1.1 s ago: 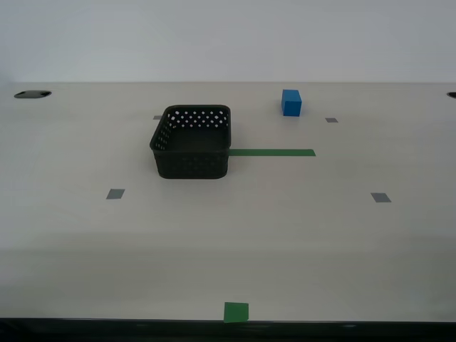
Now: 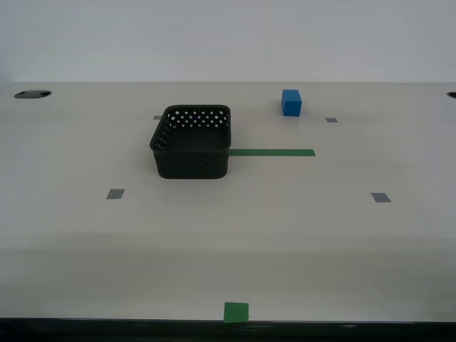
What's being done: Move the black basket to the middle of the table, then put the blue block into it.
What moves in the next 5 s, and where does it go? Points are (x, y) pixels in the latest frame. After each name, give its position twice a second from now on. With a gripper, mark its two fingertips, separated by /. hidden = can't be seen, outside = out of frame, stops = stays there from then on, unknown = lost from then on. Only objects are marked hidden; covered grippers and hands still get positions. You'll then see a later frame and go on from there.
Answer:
black perforated basket: (192, 142) (192, 142) (192, 142) (192, 142) (192, 142) (192, 142) (192, 143) (192, 143) (209, 145) (228, 148) (248, 151)
left gripper: outside outside (94, 25)/(98, 24) (127, 77)/(131, 76) (149, 112)/(157, 109) (152, 117)/(169, 113) (154, 125)/(175, 120) (157, 139)/(163, 137) (170, 130)/(179, 129) (185, 117)/(198, 117) (200, 105)/(218, 106)
right gripper: outside outside outside (386, 13)/(388, 16) (386, 14)/(387, 16) (385, 15)/(387, 17) (384, 16)/(386, 18) (383, 16)/(384, 18) (378, 14)/(379, 17) (373, 13)/(374, 15) (368, 12)/(369, 14)

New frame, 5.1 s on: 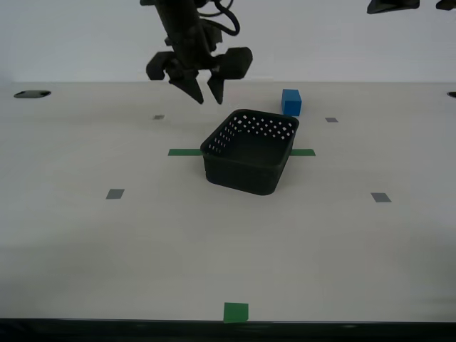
blue block: (291, 103) (291, 103) (291, 103) (291, 103) (291, 103) (292, 101) (294, 91) (290, 80) (261, 61) (256, 101) (254, 126)
left gripper: (202, 103)/(220, 104) (132, 80)/(141, 80) (89, 74)/(92, 74) (94, 88)/(96, 88) (100, 90)/(103, 90) (101, 90)/(103, 90) (101, 88)/(104, 88) (102, 86)/(105, 85) (101, 84)/(104, 84) (98, 84)/(101, 84) (98, 85)/(101, 85)
right gripper: (367, 11)/(368, 14) (329, 18)/(331, 20) (302, 42)/(305, 44) (291, 70)/(304, 75) (282, 70)/(309, 79) (279, 93)/(305, 101) (283, 90)/(305, 95) (280, 84)/(301, 85) (252, 66)/(277, 63) (248, 108)/(277, 100) (246, 116)/(281, 110)

